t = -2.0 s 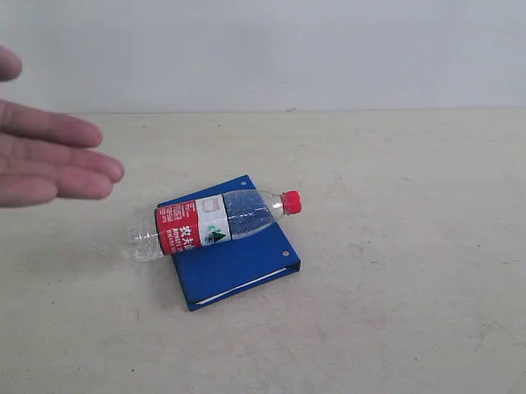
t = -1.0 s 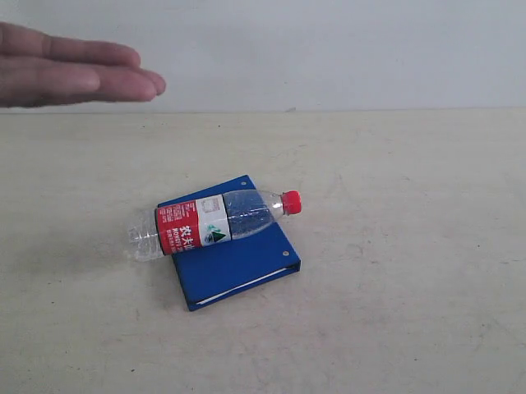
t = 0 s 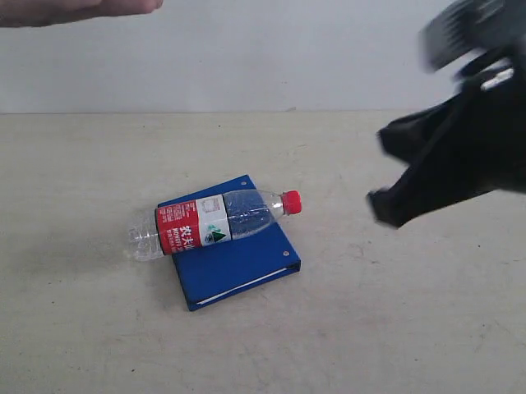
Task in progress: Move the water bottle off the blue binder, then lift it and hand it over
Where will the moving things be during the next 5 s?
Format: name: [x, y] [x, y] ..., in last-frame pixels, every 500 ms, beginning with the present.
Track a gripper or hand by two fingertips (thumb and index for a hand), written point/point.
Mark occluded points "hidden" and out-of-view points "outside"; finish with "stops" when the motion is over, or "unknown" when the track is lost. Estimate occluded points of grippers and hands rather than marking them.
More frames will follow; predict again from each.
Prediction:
clear water bottle with red cap: [212, 223] [212, 223] [212, 223] [212, 223] [212, 223] [213, 211] [239, 183] [345, 131] [359, 125] [353, 124] [344, 108]
human hand: [70, 0]/[144, 0] [59, 0]/[127, 55] [52, 0]/[122, 41] [47, 0]/[116, 28] [42, 0]/[109, 15] [37, 0]/[102, 16] [33, 0]/[97, 20] [32, 0]/[97, 23] [46, 22]/[103, 54] [115, 111]/[140, 156] [109, 108]/[134, 150]
robot's right gripper: [396, 127]/[400, 124] [285, 203]/[328, 171] [300, 144]/[347, 148] [299, 222]/[290, 171] [283, 230]/[276, 182] [292, 214]/[291, 190] [302, 182]/[311, 159] [386, 137]/[404, 119] [364, 90]/[386, 78] [351, 78]/[373, 66] [341, 93]/[376, 76]

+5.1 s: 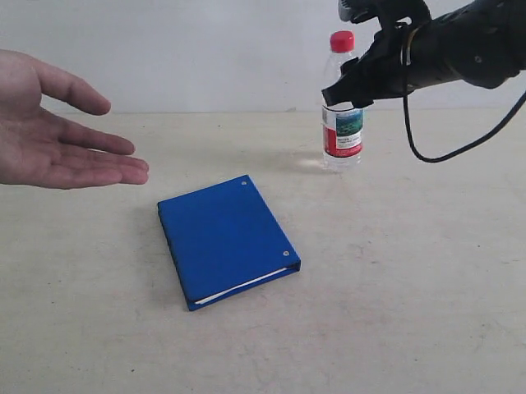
blue binder: [228, 241] [228, 241] [228, 241] [228, 241] [228, 241] [228, 241] [228, 241] [234, 236] [243, 229] [245, 235] [260, 241]
human hand: [108, 108]/[132, 149] [87, 73]/[117, 111] [62, 34]/[102, 71] [52, 22]/[101, 57] [53, 0]/[111, 12] [60, 0]/[120, 0] outside outside outside outside outside
robot's left gripper: outside outside outside outside [20, 210]/[23, 209] [118, 255]/[142, 240] [154, 236]/[172, 216] [181, 229]/[207, 219] [222, 198]/[240, 185] [208, 222]/[216, 217] [236, 218]/[237, 217]
robot's right gripper: [342, 85]/[378, 68] outside outside [411, 253]/[442, 255] [301, 209]/[345, 199] [288, 197]/[318, 210] [281, 207]/[312, 212] [277, 217]/[307, 221] [257, 227]/[285, 231] [258, 234]/[284, 235] [320, 191]/[341, 202]

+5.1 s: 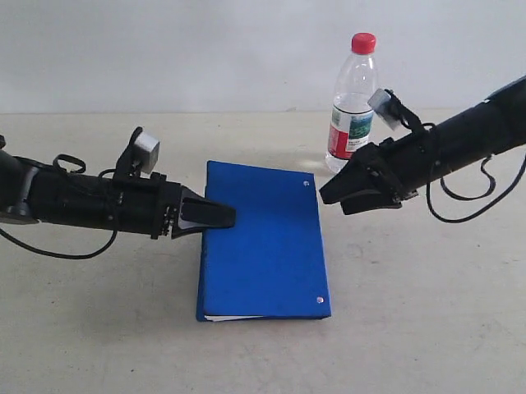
blue binder: [263, 242] [262, 246] [257, 253] [257, 242] [263, 227] [237, 112] [201, 90] [271, 40] [242, 54] [225, 96] [183, 81]
human hand: outside outside outside [169, 26]/[199, 28] [163, 37]/[201, 35] [176, 68]/[205, 44] [152, 71]/[182, 52] outside [173, 0]/[215, 63] [174, 33]/[212, 115] [112, 19]/[158, 97]
robot's left gripper: [236, 221]/[237, 220] [236, 223]/[237, 223] [225, 235]/[229, 234] [153, 170]/[164, 167] [86, 123]/[89, 124] [7, 142]/[11, 142] [8, 149]/[12, 149] outside outside outside outside
robot's right gripper: [321, 197]/[340, 207] [296, 214]/[309, 222] [271, 234]/[279, 237] [272, 234]/[278, 234] [287, 204]/[291, 197] [242, 96]/[251, 77] [243, 67]/[254, 46] outside outside [492, 312]/[492, 312] [506, 308]/[506, 308]

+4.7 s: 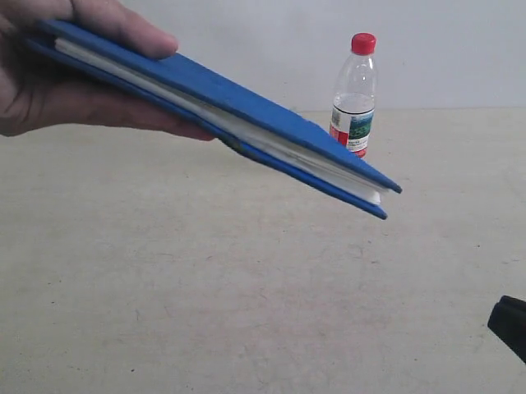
blue binder: [218, 112] [160, 60] [148, 116] [133, 48] [143, 54] [156, 76] [163, 96] [166, 109] [167, 119] [164, 125] [163, 129]
human hand: [174, 47]/[210, 136] [70, 0]/[123, 71] [65, 29]/[127, 144] [49, 0]/[111, 60] [77, 3]/[139, 71] [93, 11]/[155, 91] [98, 26]/[152, 114] [103, 38]/[151, 131] [107, 48]/[154, 142] [110, 58]/[155, 150] [111, 63]/[156, 154]
robot's right gripper: [492, 313]/[492, 313] outside outside outside outside stops

